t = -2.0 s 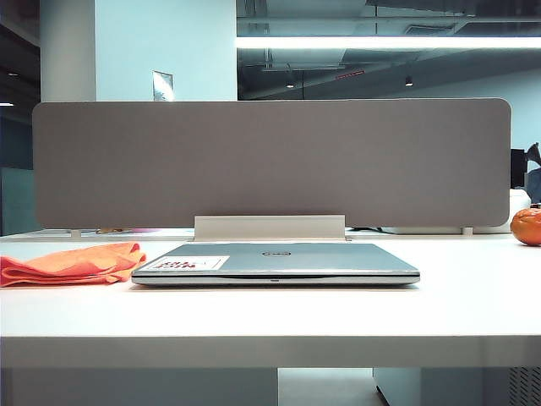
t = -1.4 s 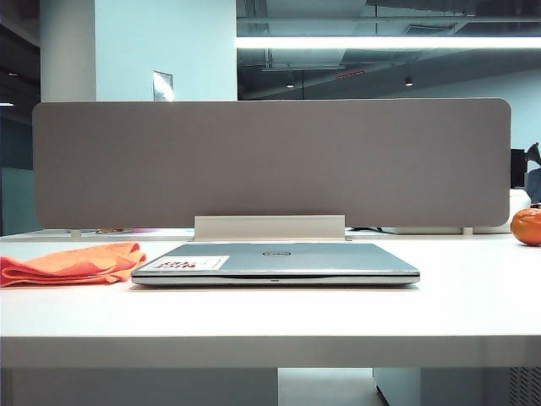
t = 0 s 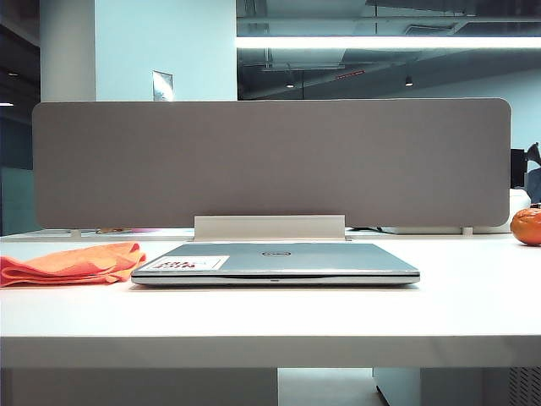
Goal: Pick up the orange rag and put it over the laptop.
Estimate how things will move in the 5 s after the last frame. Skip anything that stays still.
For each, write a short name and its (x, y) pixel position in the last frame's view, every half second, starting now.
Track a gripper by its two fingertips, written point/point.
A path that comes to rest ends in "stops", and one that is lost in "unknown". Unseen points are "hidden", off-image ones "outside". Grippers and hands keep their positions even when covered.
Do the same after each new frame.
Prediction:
orange rag: (74, 265) (74, 265) (74, 265) (74, 265) (74, 265) (74, 265) (74, 265) (74, 265) (74, 265) (78, 262) (102, 227)
robot's left gripper: outside outside outside outside outside (27, 130)/(28, 130) (34, 197)/(35, 197) outside/(25, 220) outside/(23, 260) (19, 279)/(35, 271) (71, 213)/(71, 213)

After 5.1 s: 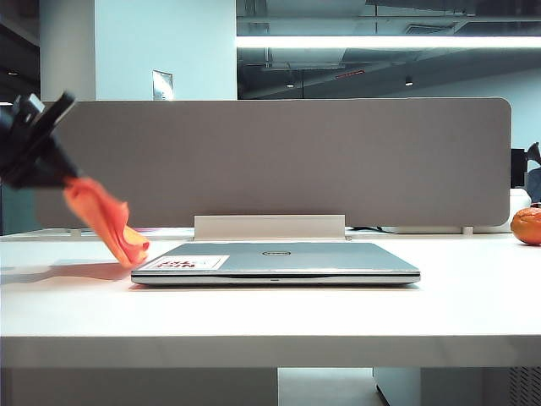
orange rag: (107, 221) (236, 143) (253, 182) (271, 221) (267, 238) (248, 241) stops
robot's left gripper: (83, 188)/(84, 188) (220, 96)/(220, 95) (289, 133)/(289, 132) (262, 194)/(263, 193) (220, 222)/(235, 215) (189, 235)/(236, 220) (157, 237)/(208, 232) (165, 171)/(165, 171) (139, 99)/(140, 99) (67, 72)/(67, 72) outside

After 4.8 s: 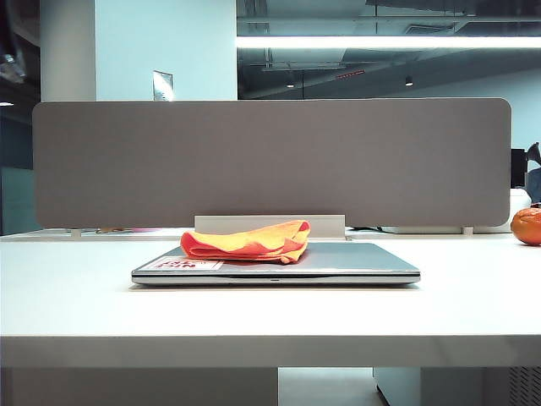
robot's left gripper: (17, 74)/(17, 74) outside outside outside outside outside outside stops

